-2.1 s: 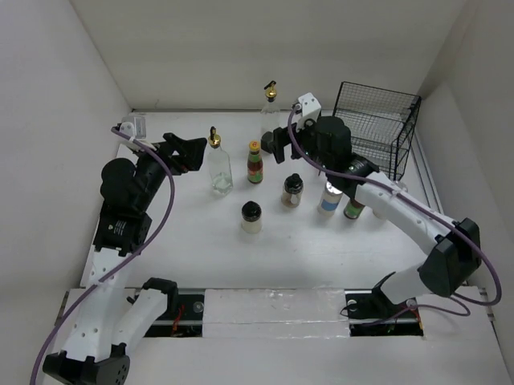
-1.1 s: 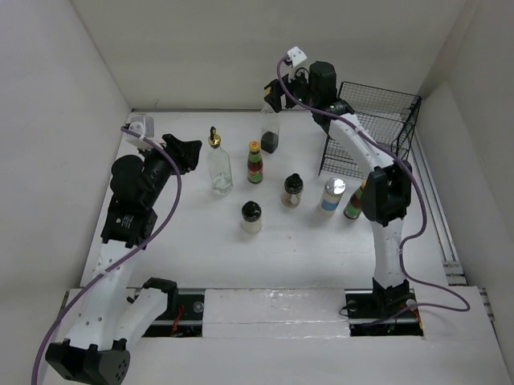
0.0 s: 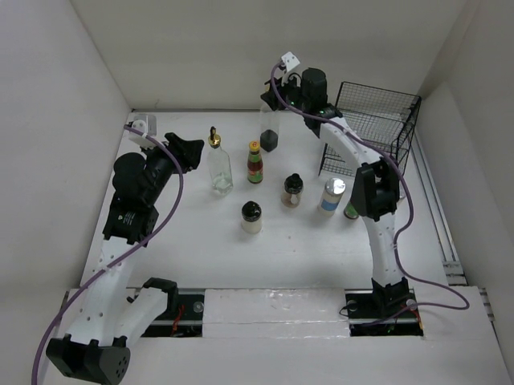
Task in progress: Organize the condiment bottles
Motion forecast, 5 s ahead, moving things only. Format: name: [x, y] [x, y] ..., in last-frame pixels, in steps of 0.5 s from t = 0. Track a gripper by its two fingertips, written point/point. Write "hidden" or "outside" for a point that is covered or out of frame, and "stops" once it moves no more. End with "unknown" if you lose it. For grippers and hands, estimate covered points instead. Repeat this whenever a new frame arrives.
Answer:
gold-spout bottle with dark sauce: [269, 120] [291, 87] [363, 69] [368, 66] [365, 84] [353, 109] stops
robot's left gripper: [189, 141]/[200, 140] [189, 140]/[199, 139] [190, 141]/[200, 141] [191, 142]/[201, 141] [191, 142]/[201, 141] [191, 141]/[201, 141] [191, 141]/[201, 140] [182, 143]/[186, 141] [175, 145]/[180, 143] stops
robot's right gripper: [261, 95]/[268, 89] [289, 52]/[299, 48] [383, 0]/[397, 1] [378, 22]/[390, 24] [368, 54]/[379, 56] [356, 75]/[367, 77] [361, 53]/[385, 59] [289, 85]/[301, 77] [223, 153]/[233, 133] [205, 154]/[214, 136] [204, 140]/[210, 132]

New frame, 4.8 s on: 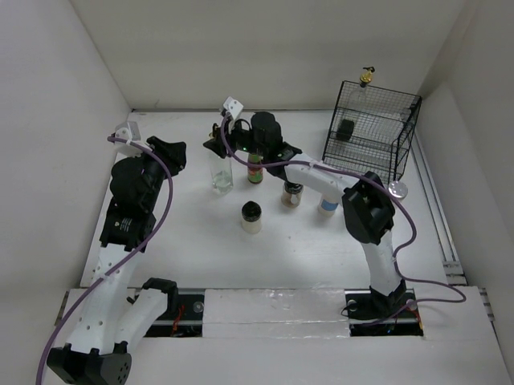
gold-spout clear glass bottle: [220, 164] [218, 149] [283, 86] [378, 84] [396, 80] [389, 85] [385, 100] [377, 113] stops
robot's right gripper: [204, 143]/[209, 134] [201, 121]/[207, 114] [278, 39]/[288, 34] [383, 31]/[396, 31] [405, 26]/[417, 27] [404, 27]/[416, 29] [402, 33]/[413, 34] [380, 77]/[390, 79] [381, 69]/[402, 73] [337, 64]/[339, 64] [250, 149]/[264, 136]

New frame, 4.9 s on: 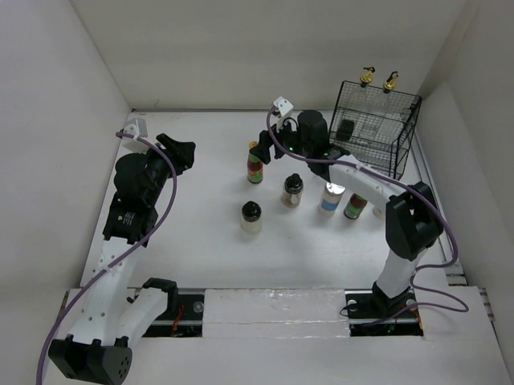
yellow-capped sauce bottle: [255, 164] [254, 164] [257, 160] [276, 134] [366, 106] [408, 91] [409, 100] [393, 121] [389, 128] stops
robot's right gripper: [250, 149]/[265, 136] [244, 157]/[256, 147] [242, 149]/[249, 143] [268, 119]/[276, 114] [382, 72]/[394, 72] [429, 65]/[441, 68] [421, 70]/[432, 73] [401, 93]/[411, 95] [395, 101]/[406, 105] [417, 82]/[420, 83] [360, 156]/[383, 162]

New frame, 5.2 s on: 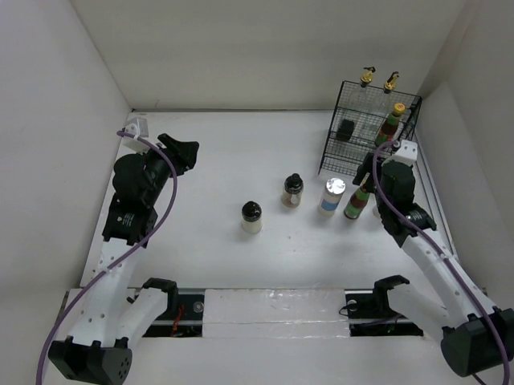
yellow-capped sauce bottle: [358, 200] [358, 200] [357, 187] [352, 129] [355, 115] [352, 123] [349, 131] stops
robot's right gripper: [361, 166]/[383, 172] [362, 179]/[373, 182] [361, 164]/[373, 167] [362, 91]/[374, 94] [364, 83]/[375, 86] [358, 94]/[369, 96] [351, 109]/[361, 112] [351, 102]/[368, 107] [376, 126]/[397, 137] [399, 179]/[420, 197] [390, 180]/[407, 192]

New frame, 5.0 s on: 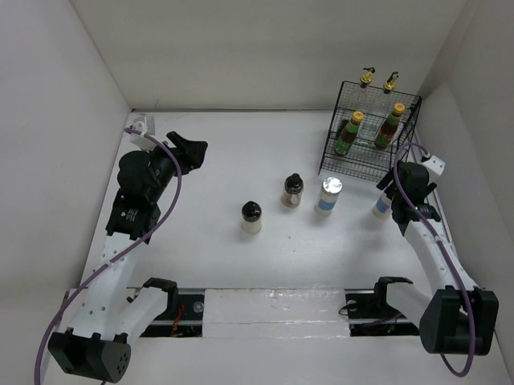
silver-lidded shaker with blue label: [389, 200] [380, 179] [379, 140] [381, 121] [373, 132] [366, 141] stops
silver-lidded shaker with blue label: [328, 196] [328, 196] [328, 196] [328, 196] [328, 196] [328, 196] [328, 196] [328, 196] [343, 186] [396, 134] [406, 122]
robot's right gripper: [389, 179]/[407, 192] [377, 168]/[396, 178] [386, 99]/[405, 109] [388, 93]/[407, 103] [377, 109]/[395, 117] [367, 116]/[388, 127] [374, 116]/[382, 120] [325, 176]/[353, 180] [328, 182]/[347, 184] [407, 110]/[425, 123] [411, 103]/[428, 114]

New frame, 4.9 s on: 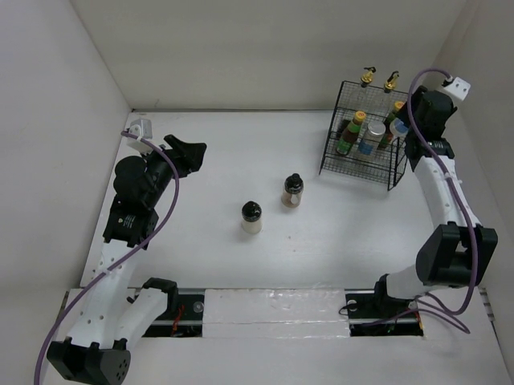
silver-lidded shaker with blue label: [406, 121] [404, 129] [401, 131] [394, 140] [387, 145] stops
black-capped jar of brown spice: [292, 191] [292, 191] [292, 191] [292, 191] [292, 191] [292, 191] [290, 192] [304, 166] [350, 131] [351, 142] [344, 152]
robot's right gripper: [410, 104]/[427, 115] [409, 108]/[427, 118] [407, 113]/[424, 123] [396, 125]/[413, 134] [401, 112]/[419, 123] [297, 158]/[321, 155] [286, 175]/[296, 172] [298, 164]/[305, 162] [358, 111]/[367, 112] [357, 120]/[365, 121] [346, 134]/[353, 135]

